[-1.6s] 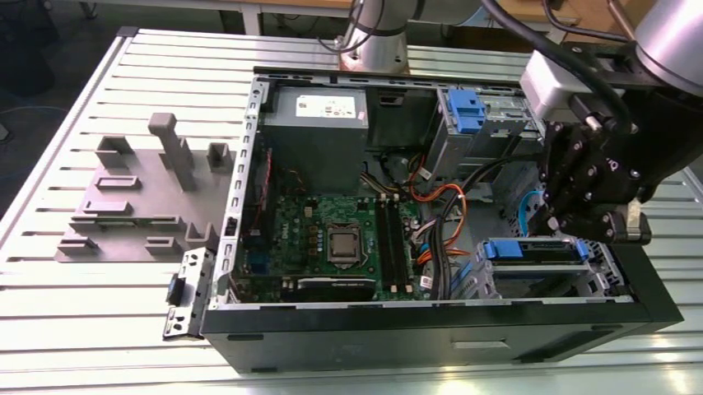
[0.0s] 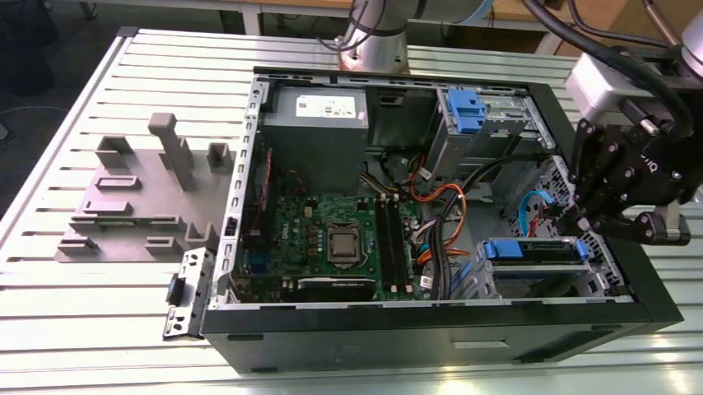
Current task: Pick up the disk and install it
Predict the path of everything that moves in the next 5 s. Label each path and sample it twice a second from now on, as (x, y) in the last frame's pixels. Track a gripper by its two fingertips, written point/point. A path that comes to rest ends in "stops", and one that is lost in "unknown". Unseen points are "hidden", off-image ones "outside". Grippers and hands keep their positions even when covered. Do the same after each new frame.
gripper: (568, 229)/(568, 229) (572, 228)/(573, 229) (575, 225)/(575, 225) (578, 221)/(578, 222) (580, 218)/(581, 218) (582, 216)/(583, 216) (583, 215)/(583, 216) (583, 214)/(583, 214) (581, 207)/(581, 207) stops

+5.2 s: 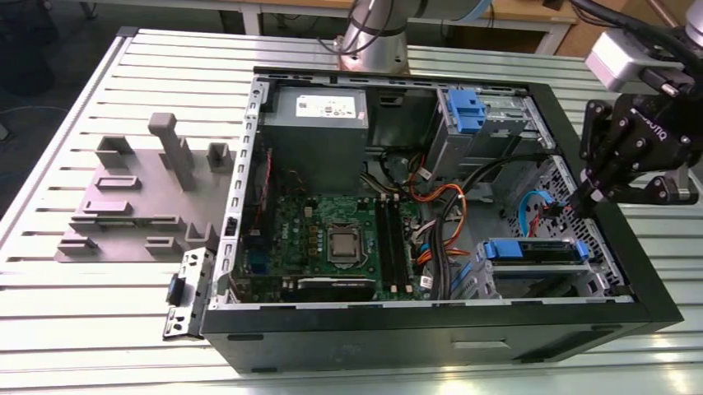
gripper: (580, 204)/(581, 204) (581, 205)/(581, 205) (580, 205)/(581, 205) (579, 204)/(580, 205) (579, 204)/(579, 205) (578, 203)/(580, 206) (579, 205)/(584, 211) (580, 206)/(589, 217) (581, 208)/(591, 219) (579, 204)/(589, 215) (578, 201)/(587, 212)

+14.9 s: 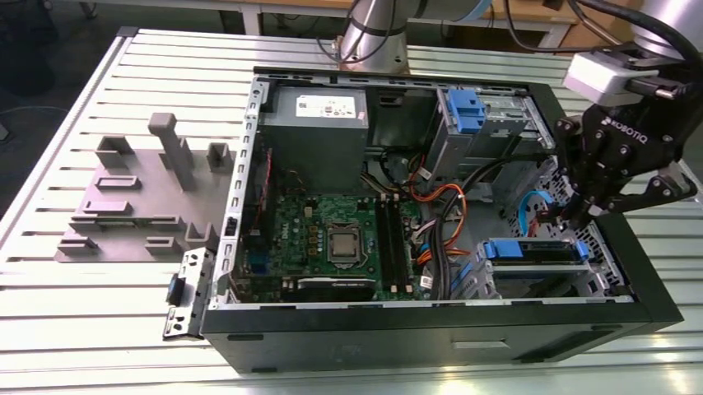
gripper: (572, 219)/(578, 223) (569, 221)/(575, 226) (569, 227)/(575, 232) (566, 228)/(571, 234) (564, 229)/(569, 235) (562, 230)/(567, 236) (560, 232)/(565, 237) stops

